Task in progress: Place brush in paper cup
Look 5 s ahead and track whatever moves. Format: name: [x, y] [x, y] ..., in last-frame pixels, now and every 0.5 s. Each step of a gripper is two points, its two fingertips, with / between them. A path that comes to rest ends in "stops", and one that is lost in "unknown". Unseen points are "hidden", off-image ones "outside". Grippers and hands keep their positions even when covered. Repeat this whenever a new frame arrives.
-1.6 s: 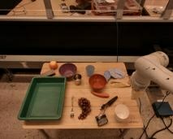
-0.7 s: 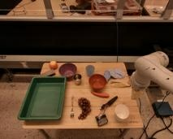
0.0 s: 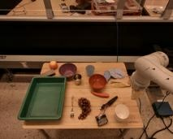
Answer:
robot's right gripper: [133, 98]/[128, 82] [133, 98]/[128, 82] [126, 92]/[120, 78] [123, 89]/[115, 76] [121, 87]/[112, 75] [116, 92]/[108, 80] [114, 94]/[106, 83] [113, 97]/[106, 86] [114, 99]/[107, 88] [114, 99]/[106, 88] [114, 102]/[106, 91]

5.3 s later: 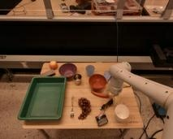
robot's right gripper: [114, 104]/[105, 93] [114, 106]/[105, 95] [114, 106]/[105, 95] [114, 106]/[105, 95] [114, 106]/[105, 95] [114, 105]/[105, 94] [114, 106]/[105, 95] [113, 107]/[104, 96] [112, 107]/[103, 96] [113, 108]/[104, 97] [113, 108]/[104, 97]

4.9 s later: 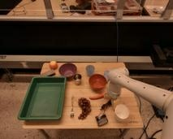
black-handled brush: [105, 111] [105, 111] [104, 111] [105, 112] [107, 109] [111, 102] [113, 97] [111, 96] [112, 93] [114, 91] [117, 89]
robot's right gripper: [113, 108]/[104, 97] [111, 106]/[106, 99] [110, 103]/[109, 102] [110, 103]/[109, 102] [114, 98]/[113, 97] [119, 89]/[119, 88] [120, 86]/[119, 85] [117, 86]/[117, 85] [118, 83]/[117, 82] [121, 81]/[121, 80] [124, 79]/[124, 78]

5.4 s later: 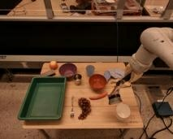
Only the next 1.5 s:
black-handled brush: [119, 89] [123, 85] [126, 90] [128, 95]
robot's right gripper: [127, 78]/[126, 77] [132, 74]/[131, 73] [137, 79]/[136, 78] [138, 84]/[137, 83]

